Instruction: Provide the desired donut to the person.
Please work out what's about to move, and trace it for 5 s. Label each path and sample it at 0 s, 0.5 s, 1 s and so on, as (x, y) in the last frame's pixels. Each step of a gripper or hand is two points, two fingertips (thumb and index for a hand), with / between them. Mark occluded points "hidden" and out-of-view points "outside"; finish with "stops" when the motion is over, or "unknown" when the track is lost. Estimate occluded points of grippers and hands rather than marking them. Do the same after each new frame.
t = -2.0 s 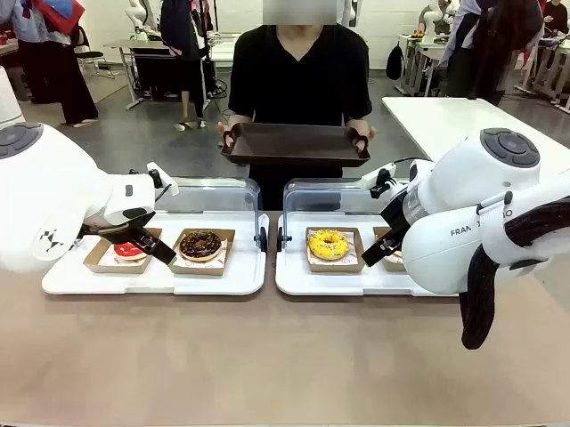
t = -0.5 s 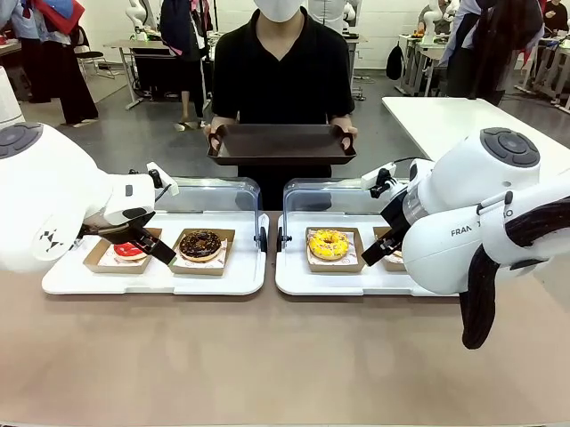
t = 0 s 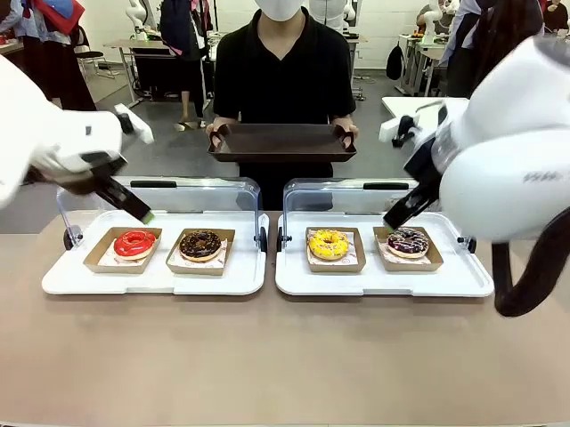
hand on the right: (347, 141)/(352, 148) (347, 140)/(351, 147) (347, 141)/(351, 148) (346, 141)/(350, 148) (346, 141)/(349, 148) (346, 141)/(349, 148) (345, 141)/(349, 148) (345, 137)/(349, 148) (345, 116)/(353, 126) (339, 107)/(350, 117) (325, 148)/(330, 179)
robot's left gripper: (151, 221)/(121, 200) (118, 173)/(85, 151) (122, 180)/(90, 159) (72, 145)/(79, 149) outside/(4, 154) outside outside stops
robot's right gripper: (422, 205)/(389, 227) (432, 157)/(394, 183) (434, 163)/(397, 189) (445, 160)/(420, 173) (491, 150)/(497, 158) (568, 150)/outside outside outside stops

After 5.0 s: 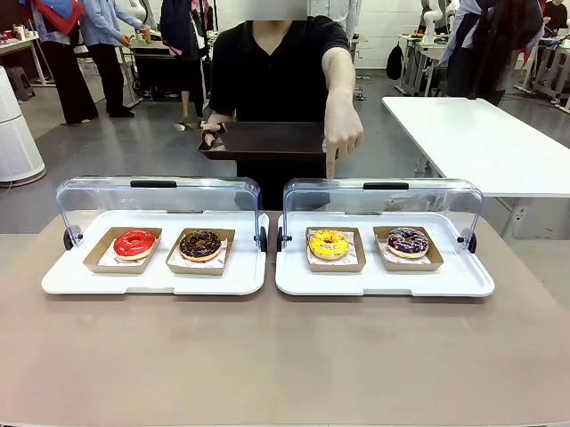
dark brown serving tray: (272, 141) (266, 141) (260, 145) (261, 144) (266, 143) (270, 144) stops
hand on the left: (209, 140)/(208, 147) (203, 141)/(203, 148) (196, 143)/(197, 150) (196, 142)/(197, 149) (203, 141)/(204, 148) (208, 140)/(208, 147) stops
robot's right gripper: outside outside outside (518, 197)/(533, 216) (436, 264)/(458, 306) (420, 277)/(434, 314) (415, 274)/(430, 312) (412, 274)/(427, 312) (365, 262)/(368, 293) (342, 242)/(342, 271) (342, 243)/(343, 271)

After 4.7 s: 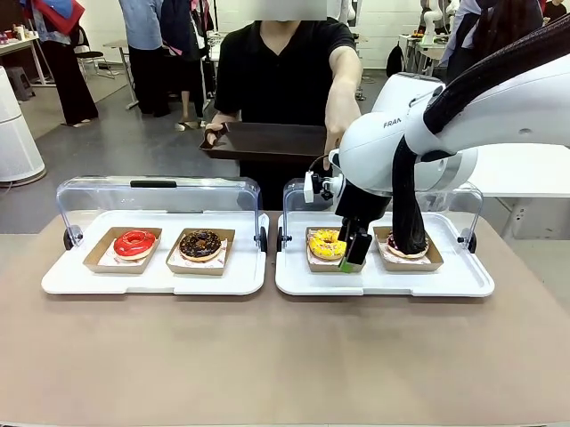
yellow donut in paper box: (335, 249) (335, 249) (335, 249) (335, 249) (335, 249) (335, 249) (335, 249) (335, 249) (336, 249) (336, 250) (333, 225)
robot's right gripper: (343, 243)/(344, 271) (342, 243)/(343, 271) (347, 245)/(348, 273) (350, 249)/(352, 276) (352, 250)/(355, 277) (352, 249)/(354, 276) (352, 254)/(354, 280) (351, 261)/(352, 279) (351, 270)/(351, 274) (351, 271)/(351, 272) (352, 258)/(352, 258)

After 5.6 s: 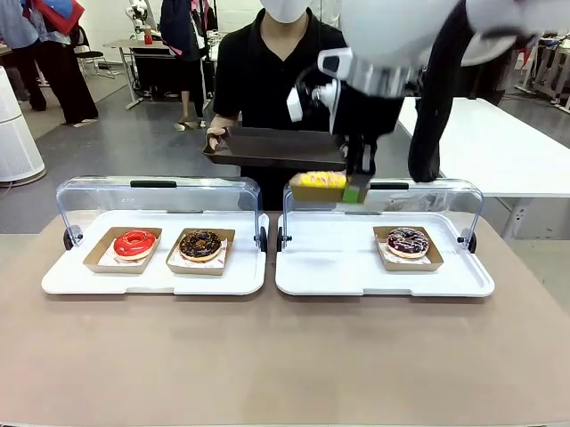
yellow donut in paper box: (329, 187) (312, 163) (306, 151) (306, 148) (306, 148) (301, 139) (291, 125) (294, 128) (305, 137) (313, 147) (318, 157)
dark brown serving tray: (277, 149) (274, 147) (272, 150) (270, 156) (266, 159) (263, 161) stops
hand on the left: (214, 143)/(214, 150) (206, 141)/(205, 148) (200, 139)/(197, 151) (195, 139)/(189, 156) (189, 140)/(183, 159) (184, 141)/(179, 161) stops
hand on the right: (343, 145)/(346, 157) (347, 137)/(351, 155) (351, 135)/(354, 156) (354, 137)/(357, 159) stops
robot's right gripper: (349, 201)/(349, 202) (326, 161)/(326, 161) (326, 159)/(326, 159) (326, 158)/(326, 159) (326, 158)/(326, 159) (325, 157)/(325, 158) (307, 127)/(307, 127) (313, 136)/(313, 136) (325, 147)/(325, 147) (331, 155)/(332, 155) (333, 147)/(336, 161)

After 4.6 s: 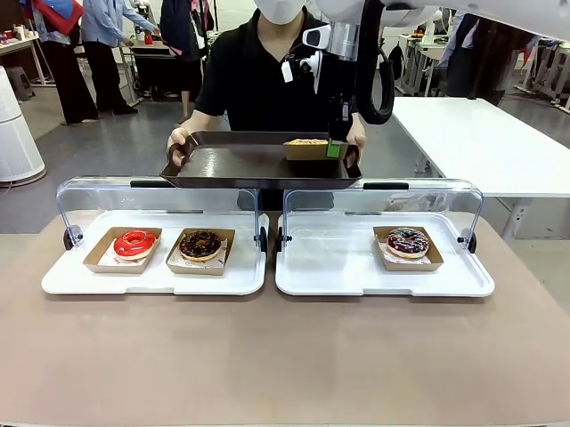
yellow donut in paper box: (315, 149) (317, 158) (314, 159) (312, 159) (312, 157) (314, 152) (319, 142) stops
dark brown serving tray: (261, 161) (261, 161) (257, 162) (255, 162) (255, 160) (260, 155) (272, 146) stops
hand on the left: (183, 141)/(176, 162) (182, 143)/(176, 163) (178, 144)/(172, 163) (175, 144)/(170, 164) (176, 142)/(171, 162) (183, 139)/(179, 157) (199, 139)/(197, 150) (208, 139)/(207, 147) stops
hand on the right: (350, 141)/(351, 164) (351, 141)/(352, 164) (349, 141)/(350, 163) (347, 141)/(348, 162) (346, 139)/(348, 160) (345, 136)/(348, 154) (344, 130)/(349, 146) stops
robot's right gripper: (332, 156)/(332, 156) (334, 148)/(337, 161) (335, 148)/(338, 162) (335, 144)/(339, 160) (396, 101)/(407, 120) (488, 115)/(504, 136) (498, 146)/(514, 168) (499, 145)/(515, 168) (518, 152)/(538, 168) (565, 107)/outside (555, 134)/outside

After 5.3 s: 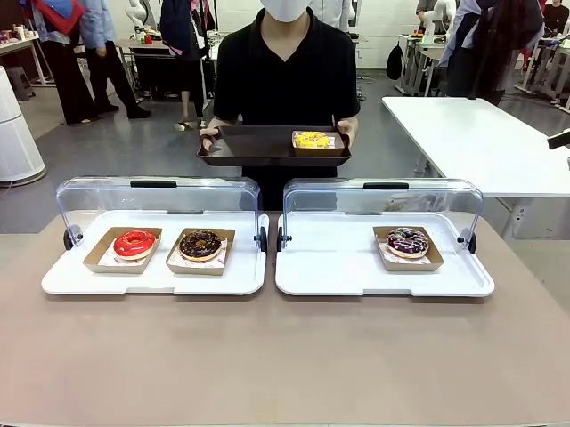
yellow donut in paper box: (318, 143) (316, 145) (314, 144) (312, 143) (309, 142) (306, 144) (305, 145) (311, 146) (316, 148) stops
dark brown serving tray: (274, 147) (273, 147) (271, 147) (269, 147) (266, 147) (264, 148) (263, 149) (268, 149) (272, 150) (276, 150) (277, 149)
hand on the left: (208, 143)/(205, 151) (206, 145)/(204, 152) (205, 145)/(203, 152) (203, 145)/(202, 153) (200, 146)/(200, 153) (197, 147)/(198, 154) (196, 148)/(197, 155) (201, 147)/(201, 154) (206, 146)/(206, 153) (209, 145)/(209, 152) (210, 145)/(210, 152)
hand on the right: (341, 129)/(346, 147) (354, 117)/(367, 125) (382, 105)/(401, 109) (401, 124)/(415, 143) (408, 146)/(415, 177) (406, 145)/(415, 177) (404, 144)/(414, 176) (409, 145)/(418, 178) (415, 147)/(422, 180) stops
robot's right gripper: (549, 146)/(568, 166) (551, 146)/(568, 166) (551, 146)/(568, 166) (551, 146)/(568, 166) (551, 146)/(568, 166) (551, 146)/(568, 166) (551, 146)/(568, 166) (543, 140)/(564, 164) (470, 173)/(492, 205) (433, 189)/(438, 221) (433, 194)/(438, 225)

